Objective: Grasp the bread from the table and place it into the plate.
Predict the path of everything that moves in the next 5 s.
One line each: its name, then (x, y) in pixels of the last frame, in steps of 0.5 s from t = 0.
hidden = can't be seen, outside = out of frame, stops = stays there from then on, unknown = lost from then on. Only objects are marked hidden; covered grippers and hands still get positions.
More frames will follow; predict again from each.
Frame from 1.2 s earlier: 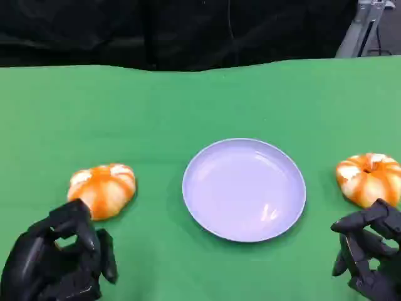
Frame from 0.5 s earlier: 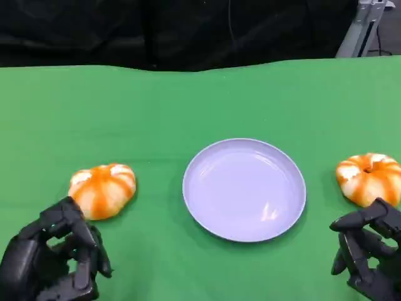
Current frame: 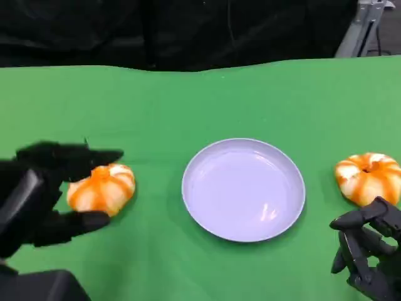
orange striped bread roll: (102, 191) (102, 191) (102, 191) (102, 191) (102, 191) (102, 191) (103, 191) (105, 189) (124, 161) (168, 133) (222, 147)
left robot hand: (108, 219) (112, 219) (100, 223) (100, 220) (101, 219) (102, 218) (106, 215) (114, 209) (131, 182) (171, 162) (220, 178)

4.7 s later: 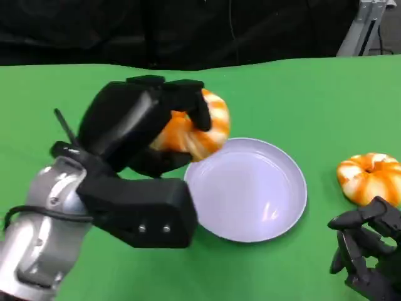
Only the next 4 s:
orange striped bread roll: (190, 125) (234, 159) (238, 183) (228, 205) stops
left robot hand: (190, 158) (232, 189) (239, 208) (234, 210) (210, 206) (177, 216) (107, 280) (92, 280) (83, 280)

